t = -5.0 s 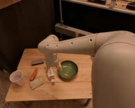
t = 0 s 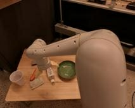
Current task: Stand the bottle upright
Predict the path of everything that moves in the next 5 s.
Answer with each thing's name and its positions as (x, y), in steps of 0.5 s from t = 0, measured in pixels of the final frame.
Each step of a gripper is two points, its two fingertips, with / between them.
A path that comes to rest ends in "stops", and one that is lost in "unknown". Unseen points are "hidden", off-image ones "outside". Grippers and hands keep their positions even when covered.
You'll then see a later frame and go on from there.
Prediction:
robot gripper: (36, 77)/(58, 65) (36, 78)/(58, 66) (36, 78)/(58, 66) (36, 78)/(58, 66) (36, 78)/(58, 67) (36, 78)/(58, 67) (36, 79)/(58, 67) (36, 79)/(57, 68) (36, 79)/(57, 68) stops

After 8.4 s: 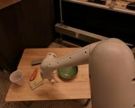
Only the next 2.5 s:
robot gripper: (35, 83)/(55, 71) (35, 83)/(55, 72) (34, 83)/(56, 72) (34, 84)/(56, 73) (34, 84)/(55, 73) (36, 85)/(57, 75)

